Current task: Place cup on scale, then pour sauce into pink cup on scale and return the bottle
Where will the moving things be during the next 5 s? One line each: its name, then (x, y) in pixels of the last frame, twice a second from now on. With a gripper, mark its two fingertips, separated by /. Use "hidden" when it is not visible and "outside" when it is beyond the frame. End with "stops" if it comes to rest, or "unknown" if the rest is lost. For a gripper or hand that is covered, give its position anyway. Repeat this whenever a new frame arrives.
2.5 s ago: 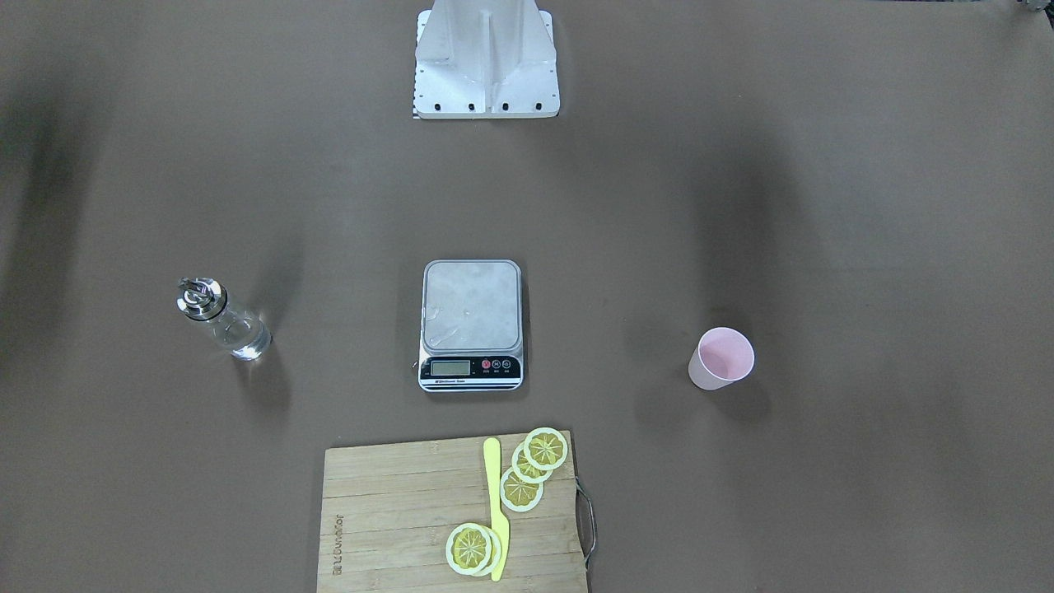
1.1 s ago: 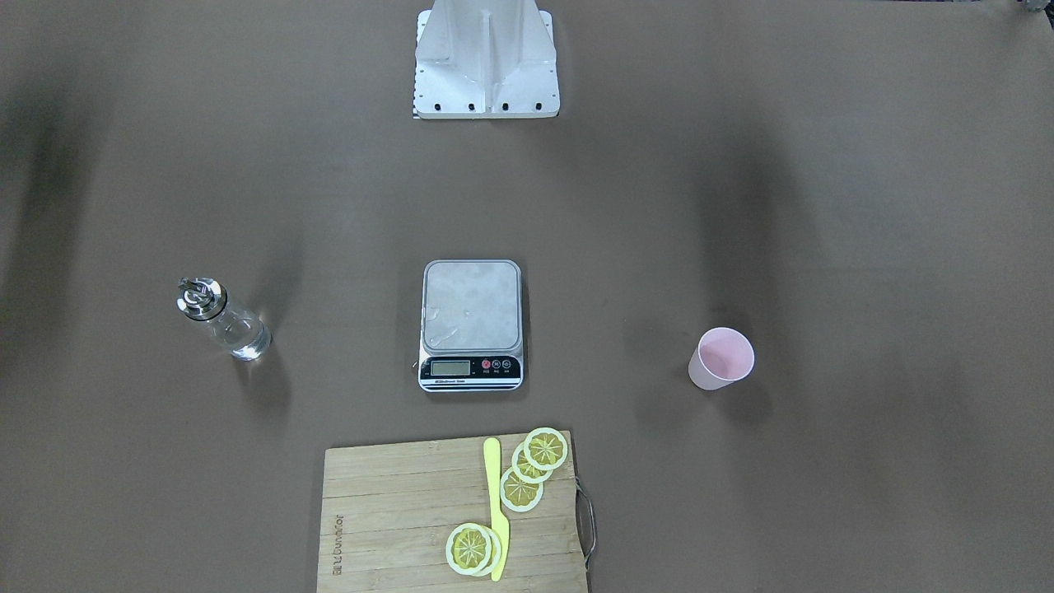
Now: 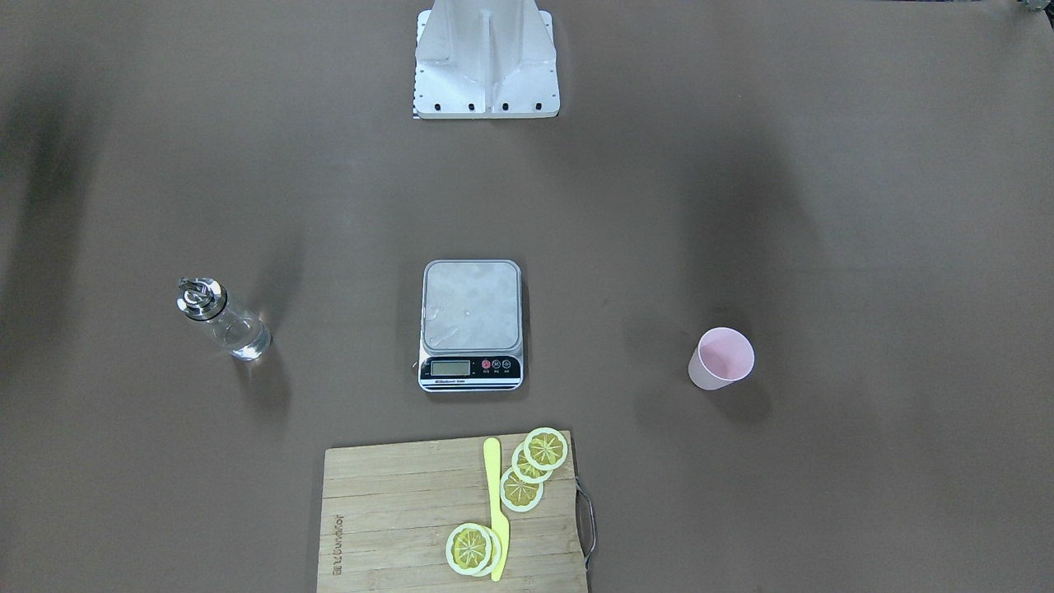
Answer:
pink plastic cup: (721, 359) (721, 359) (721, 359) (721, 359) (721, 359) (721, 359) (720, 358) (687, 348) (614, 324) (540, 301) (494, 287)
robot's left gripper: outside outside/(1033, 248) (937, 277)/(873, 278) (823, 315)/(764, 322) (790, 346)/(735, 352) (774, 353)/(726, 358) (755, 356)/(734, 358) (742, 354)/(741, 354) (689, 334)/(688, 334) (554, 284)/(553, 285) (511, 282)/(510, 282)

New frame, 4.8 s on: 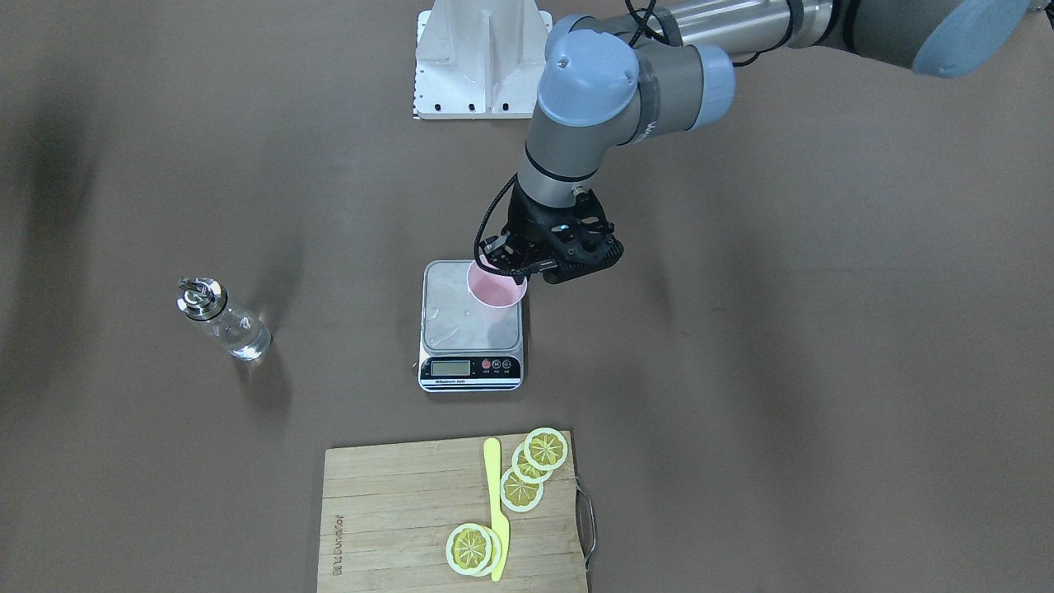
robot's left gripper: (522, 279)/(521, 279) (506, 284)/(504, 284) (506, 282)/(500, 284) (535, 255)/(488, 265) (634, 231)/(569, 244) (698, 233)/(633, 246) (727, 239)/(662, 253) (738, 243)/(674, 257) (740, 245)/(677, 259) (742, 246)/(679, 261) (749, 252)/(686, 268)
robot's right gripper: outside outside outside outside outside (97, 185)/(22, 213) (192, 201)/(125, 221) (211, 220)/(143, 238) (222, 248)/(156, 267) (240, 266)/(174, 283) (250, 293)/(183, 308)

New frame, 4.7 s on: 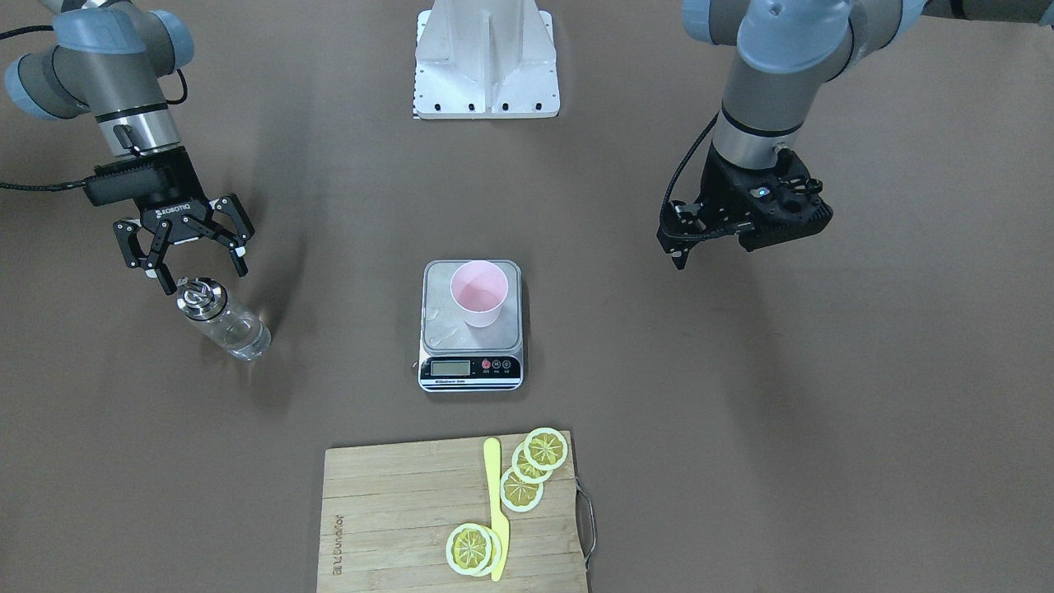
clear glass bottle with metal spout: (227, 321) (227, 321) (227, 321) (228, 321) (230, 321) (234, 318) (240, 313) (246, 307) (287, 293) (322, 282) (321, 283)
robot's left gripper: (745, 248)/(681, 263) (749, 254)/(686, 270) (750, 258)/(687, 274) (750, 259)/(687, 275) (749, 258)/(686, 275) (749, 258)/(686, 275) (767, 263)/(701, 277) (833, 277)/(766, 285) (919, 284)/(846, 284) (933, 289)/(861, 288) (938, 300)/(868, 299)
robot's right gripper: (241, 275)/(175, 291) (255, 301)/(189, 316) (264, 313)/(199, 326) (264, 315)/(199, 327) (262, 318)/(203, 329) (261, 323)/(215, 333) (255, 323)/(205, 333) (271, 317)/(216, 324) (325, 300)/(271, 304) (337, 293)/(286, 295) (326, 290)/(283, 287)

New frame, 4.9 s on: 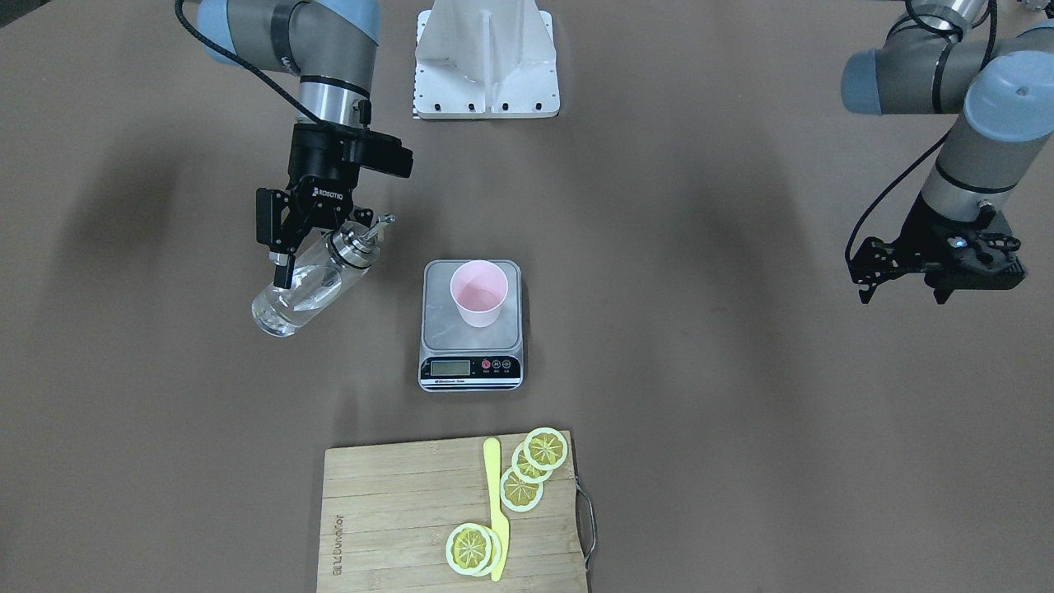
clear glass bottle with metal spout: (319, 282) (335, 290) (350, 299) (367, 315) (370, 320) (366, 321) (365, 320) (359, 319) (322, 316) (286, 313) (242, 311)
robot's left gripper: (937, 300)/(867, 299) (945, 304)/(876, 304) (970, 300)/(901, 304) (982, 301)/(913, 306) stops
robot's right gripper: (327, 291)/(283, 288) (321, 288)/(287, 283) (351, 307)/(326, 303) (367, 326)/(348, 323) (358, 330)/(346, 326) (353, 329)/(349, 324) (348, 328)/(350, 322) (347, 326)/(352, 321) (354, 331)/(341, 325) (356, 328)/(322, 325) (255, 320)/(204, 321)

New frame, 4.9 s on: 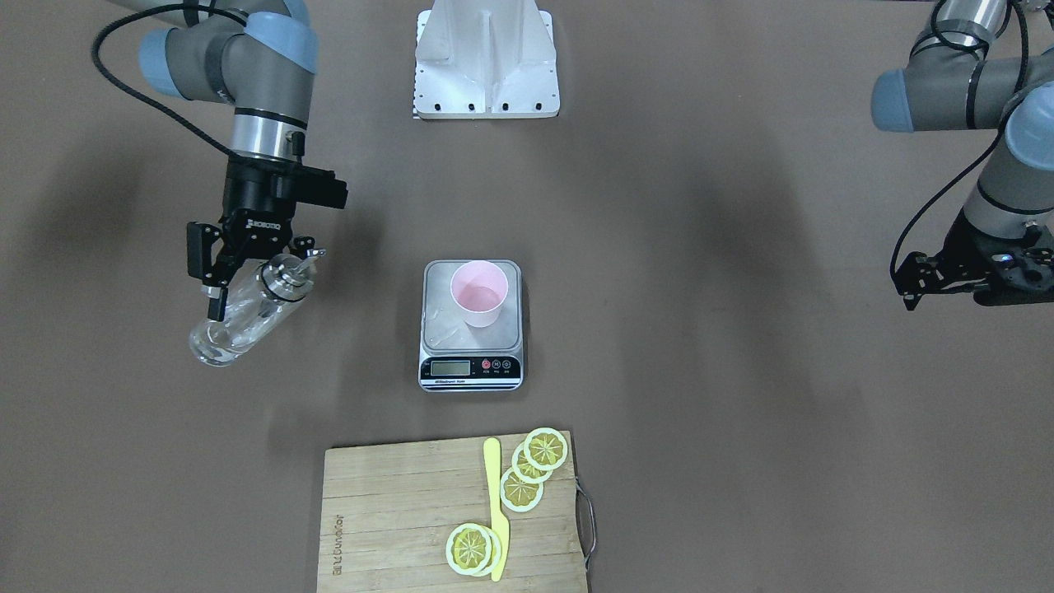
clear glass bottle with metal spout: (254, 310) (159, 319) (92, 329) (76, 341) (63, 352) (64, 356) stops
robot's right gripper: (269, 319)/(220, 320) (174, 329)/(111, 335) (126, 332)/(61, 339) (117, 347)/(60, 354) (101, 352)/(46, 360) (100, 359)/(46, 366) (103, 362)/(50, 368) stops

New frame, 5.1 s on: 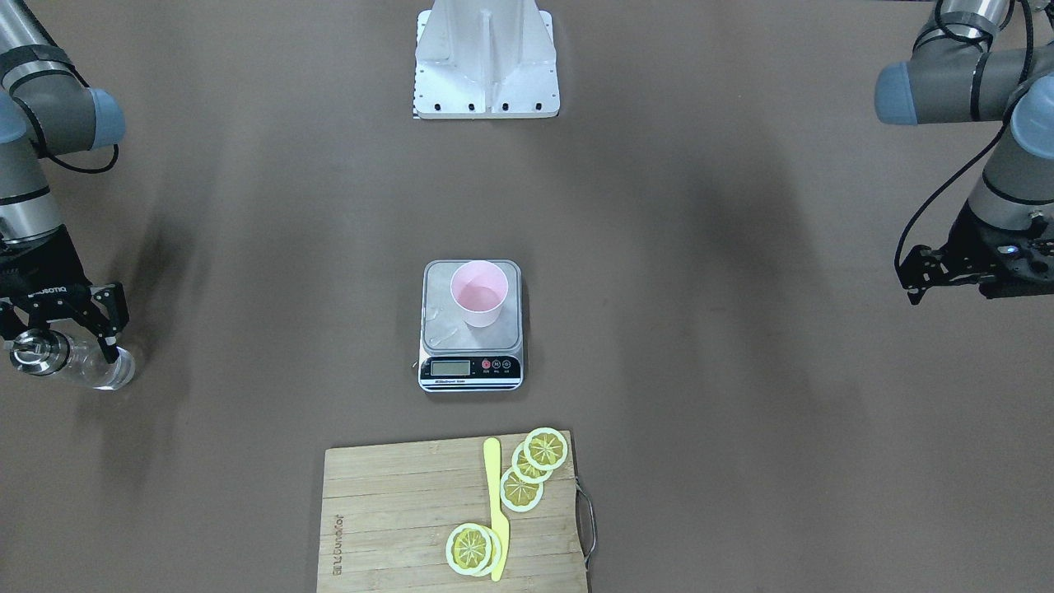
robot's left gripper: (986, 295)/(917, 300) (987, 295)/(917, 300) (987, 295)/(917, 300) (990, 291)/(920, 296) (992, 286)/(923, 292) (1022, 271)/(954, 275) outside outside outside stops
robot's right gripper: (110, 361)/(58, 367) (119, 354)/(46, 365) (119, 333)/(47, 346) (95, 279)/(27, 294) outside outside outside outside outside outside outside

